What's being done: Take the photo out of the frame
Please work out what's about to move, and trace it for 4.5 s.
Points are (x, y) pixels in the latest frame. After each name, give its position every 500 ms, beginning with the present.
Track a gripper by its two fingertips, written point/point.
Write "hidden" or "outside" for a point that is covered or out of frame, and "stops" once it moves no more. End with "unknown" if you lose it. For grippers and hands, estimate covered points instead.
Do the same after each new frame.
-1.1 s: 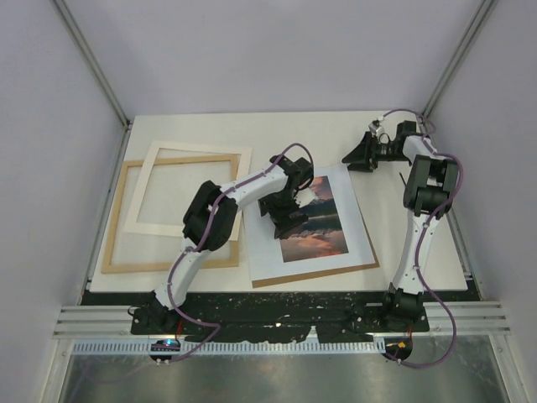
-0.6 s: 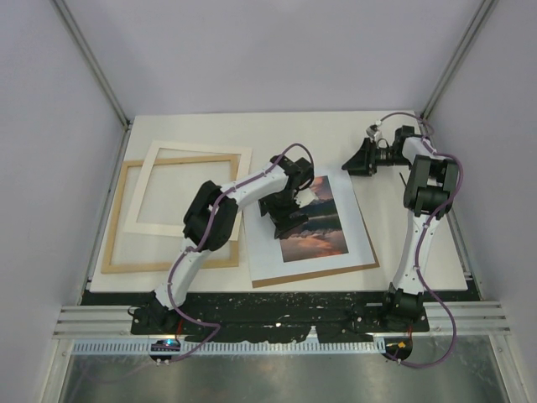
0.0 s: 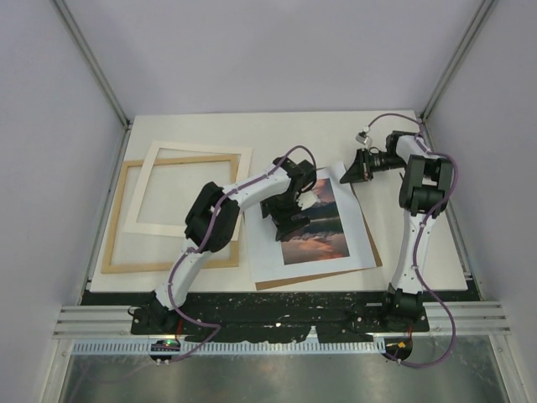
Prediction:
sunset landscape photo with white border: (310, 222) (328, 200) (334, 205) (344, 203) (341, 200) (345, 197) stops
robot's left gripper: (266, 219)/(279, 240) (262, 182)/(277, 205) (253, 199)/(267, 220) (263, 190)/(279, 204) (266, 204)/(280, 219) (262, 216)/(275, 235) (266, 239)/(268, 266) (208, 181)/(227, 201) (132, 190)/(162, 192) (120, 190)/(154, 194)
robot's right gripper: (340, 182)/(340, 182) (370, 147)/(370, 147) (382, 181)/(383, 181) (385, 176)/(386, 175) (374, 163)/(375, 162) (374, 168)/(392, 154) (376, 164)/(403, 148) (382, 198)/(415, 189) (402, 199)/(438, 199) (412, 195)/(449, 200)

